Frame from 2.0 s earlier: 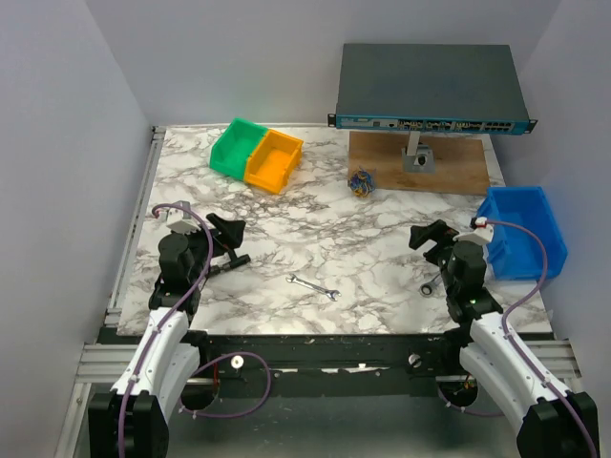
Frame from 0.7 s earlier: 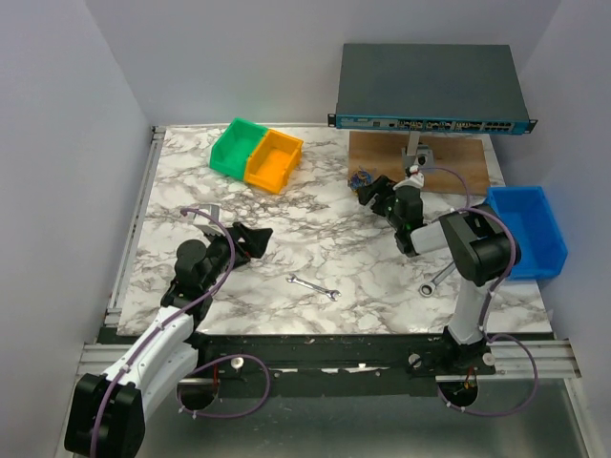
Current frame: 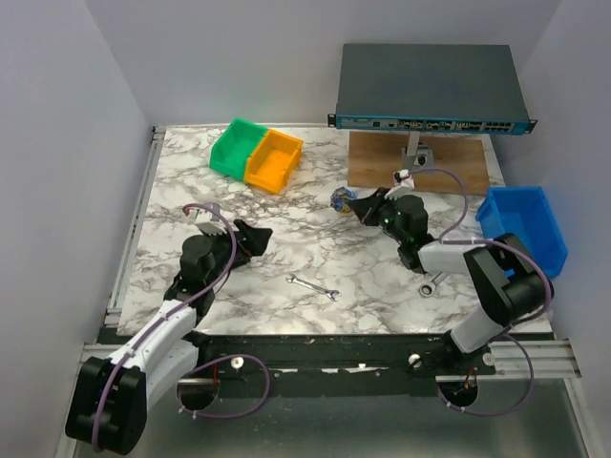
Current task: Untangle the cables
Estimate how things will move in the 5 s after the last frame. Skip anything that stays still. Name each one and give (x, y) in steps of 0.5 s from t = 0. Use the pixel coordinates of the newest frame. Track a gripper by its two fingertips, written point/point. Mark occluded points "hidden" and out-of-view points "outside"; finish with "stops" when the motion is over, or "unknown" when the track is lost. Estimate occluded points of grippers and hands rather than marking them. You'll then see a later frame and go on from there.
tangled cable bundle: (344, 200) (332, 253) (334, 252) (334, 253) (333, 254) (337, 250) (343, 244) (349, 238) (342, 241) (327, 249) (323, 248)
thin blue cable: (343, 199) (331, 254) (332, 253) (331, 252) (331, 252) (324, 247) (315, 239) (305, 231) (299, 230) (295, 234) (299, 236)
thin yellow cable: (344, 203) (333, 260) (334, 259) (334, 259) (333, 260) (336, 257) (340, 252) (345, 246) (340, 249) (328, 256) (328, 254)
robot's left gripper: (247, 231)/(271, 229) (293, 230)/(314, 235) (311, 238)/(330, 244) (325, 244)/(333, 246) (331, 246)/(332, 246) (333, 247)/(333, 247) (295, 233)/(295, 233) (282, 229)/(282, 229) (265, 226)/(265, 226) (281, 228)/(282, 228) (288, 231)/(288, 231)
robot's right gripper: (350, 203)/(350, 203) (344, 236)/(357, 234) (346, 238)/(359, 235) (343, 250)/(355, 246) (338, 259)/(346, 256) (337, 256)/(338, 256) (382, 233)/(382, 233) (405, 236)/(405, 236) (416, 233)/(417, 235) (355, 246)/(375, 244) (328, 259)/(342, 251)

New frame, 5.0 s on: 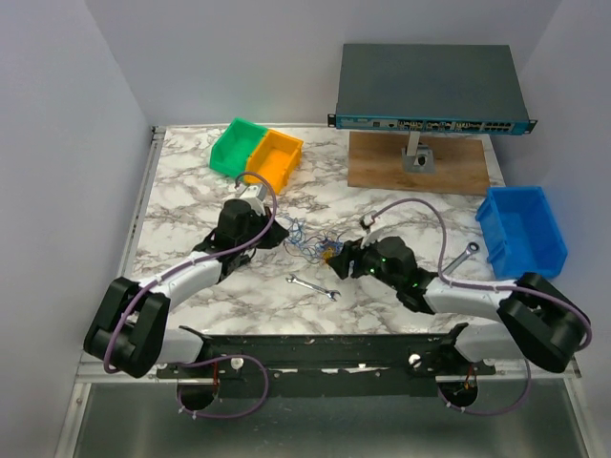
tangled cable bundle: (323, 248) (320, 246) (349, 227) (383, 230) (376, 229) (361, 230) (361, 230) (376, 232) (403, 229) (388, 227) (374, 229)
thin blue cable: (299, 236) (296, 235) (284, 230) (277, 232) (291, 240) (304, 243) (298, 242) (285, 240) (248, 224) (251, 189) (249, 123)
thin yellow cable: (328, 254) (327, 252) (362, 235) (394, 235) (390, 232) (381, 232) (380, 232) (400, 233) (425, 234) (410, 230) (400, 231)
robot's left gripper: (288, 231)/(288, 231) (285, 230)/(285, 230) (258, 229)/(259, 229) (247, 228)/(247, 227) (263, 229)/(277, 228) (290, 225)/(307, 229) (292, 225)/(306, 226) (282, 233)/(282, 233) (243, 222)/(244, 222) (243, 178)/(243, 178) (243, 112)/(243, 112)
robot's right gripper: (327, 259)/(341, 252) (324, 257)/(334, 255) (373, 234)/(374, 235) (409, 236)/(410, 237) (392, 239)/(393, 239) (384, 235)/(385, 235) (383, 235)/(384, 235) (405, 237)/(406, 237) (427, 239)/(428, 239) (408, 235)/(409, 235) (403, 234)/(405, 234)

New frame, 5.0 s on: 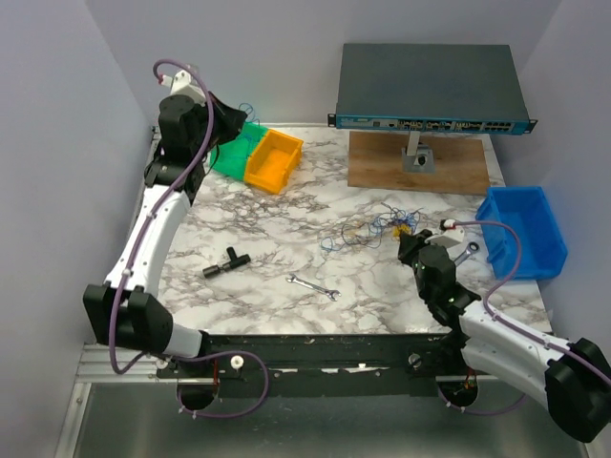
tangled cable bundle: (374, 229) (374, 230) (372, 230) (370, 230) (351, 237) stops
thin blue cable: (249, 122) (273, 129) (273, 155) (268, 170) (270, 169) (270, 169) (270, 169) (270, 169) (270, 169) (270, 169) (275, 159)
thin yellow cable: (400, 231) (398, 233) (397, 233) (394, 235) (373, 238) stops
robot's left gripper: (243, 113)/(243, 113) (262, 110)/(262, 109) (265, 133)/(265, 133) (250, 154)/(270, 142) (255, 182)/(282, 174) (252, 195)/(269, 183) (250, 174)/(259, 165) (249, 179)/(260, 169) (241, 176)/(253, 166) (251, 181)/(252, 180) (257, 163)/(257, 163)
robot's right gripper: (404, 234)/(405, 234) (401, 237)/(402, 237) (401, 237)/(402, 237) (398, 238)/(399, 238) (378, 241)/(379, 241) stops

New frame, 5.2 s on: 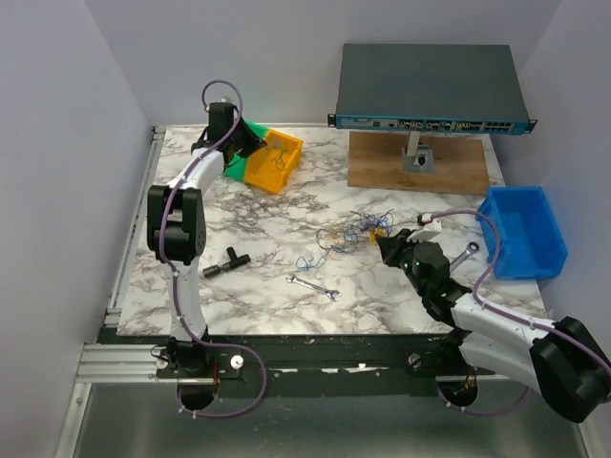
tangled cable bundle: (352, 236) (354, 235) (354, 235) (353, 235) (347, 240) (346, 246) (347, 246) (348, 246) (351, 246) (345, 244) (338, 244)
thin blue cable: (277, 156) (277, 164) (284, 193) stops
thin yellow cable: (375, 235) (378, 234) (379, 234) (376, 235) (369, 243) (364, 255) (364, 255) (365, 256) (367, 256) (359, 253) (349, 251)
green bin: (238, 149) (238, 149) (250, 167) stops
orange bin: (273, 160) (273, 160) (286, 184) stops
robot's left gripper: (264, 143)/(264, 143) (277, 169)/(277, 169) (289, 202)/(290, 202) (275, 185)/(294, 181) (282, 205)/(307, 205) (335, 234)/(355, 243) (345, 245)/(362, 253) (350, 252)/(363, 258) (357, 254)/(357, 254) (341, 241)/(341, 241) (342, 241)/(342, 241)
robot's right gripper: (380, 237)/(381, 237) (381, 237)/(382, 237) (382, 236)/(383, 236) (381, 236)/(382, 236) (357, 238)/(378, 238) (377, 243)/(394, 246) (370, 250)/(381, 252) (368, 253)/(368, 253) (377, 254)/(377, 254) (387, 248)/(409, 260) (360, 233)/(383, 238)

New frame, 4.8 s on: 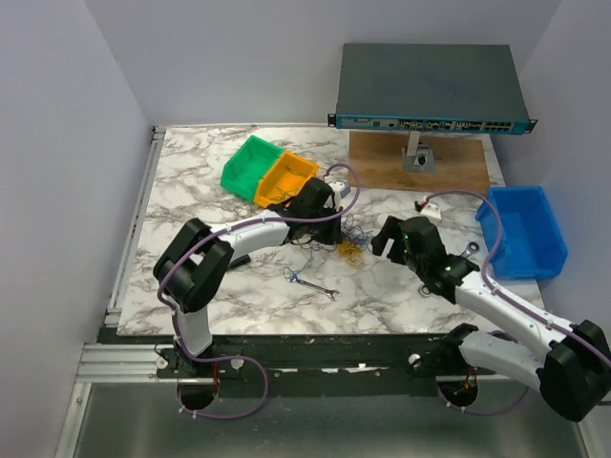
tangled cable bundle: (338, 243) (338, 244) (372, 227) (376, 235) (355, 249) (359, 252) (361, 252) (367, 249) (365, 240) (371, 237) (369, 246)
thin yellow cable: (349, 251) (349, 252) (385, 233) (386, 244) (367, 263) (368, 264) (372, 262) (371, 259) (351, 244) (327, 233) (323, 236)
robot's left gripper: (342, 241)/(342, 241) (342, 242)/(342, 242) (311, 230)/(311, 230) (300, 226)/(300, 226) (318, 232)/(338, 240) (358, 249)/(371, 260) (355, 259)/(367, 268) (364, 270)/(364, 270) (304, 233)/(304, 233) (256, 216)/(256, 216) (234, 221)/(235, 221)
robot's right gripper: (374, 240)/(399, 247) (356, 240)/(361, 241) (412, 228)/(412, 228) (422, 240)/(422, 240) (381, 249)/(381, 249) (383, 247)/(383, 247) (385, 245)/(385, 245) (393, 243)/(393, 243) (429, 242)/(429, 242) (450, 249)/(450, 249) (463, 244)/(470, 257)

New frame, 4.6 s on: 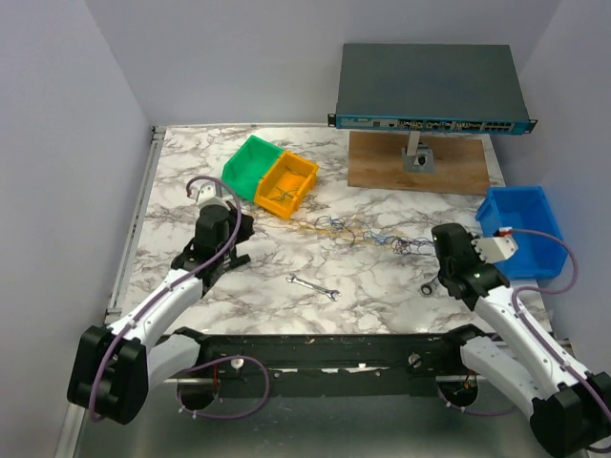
tangled cable bundle: (372, 237) (369, 249) (367, 257) (368, 260) (403, 252) (442, 249) (441, 253) (434, 252) (440, 246) (444, 241) (446, 234)
thin yellow cable: (323, 231) (323, 237) (322, 240) (320, 240) (305, 238) (278, 247) (261, 247) (258, 245) (254, 240) stops
robot's left gripper: (250, 217)/(250, 217) (247, 219)/(247, 219) (267, 214)/(267, 213) (262, 211)/(262, 211) (236, 217)/(236, 217) (230, 224)/(230, 224) (234, 214)/(234, 214) (234, 205)/(248, 202) (226, 227)/(254, 218) (223, 237)/(249, 226) (227, 233)/(254, 224)
robot's right gripper: (454, 249)/(454, 249) (443, 233)/(463, 258) (368, 244)/(395, 246) (349, 263)/(375, 259) (414, 243)/(416, 244) (457, 245)/(458, 247) (451, 238)/(453, 241) (395, 215)/(419, 224) (310, 243)/(331, 233) (294, 240)/(301, 237) (325, 221)/(325, 221)

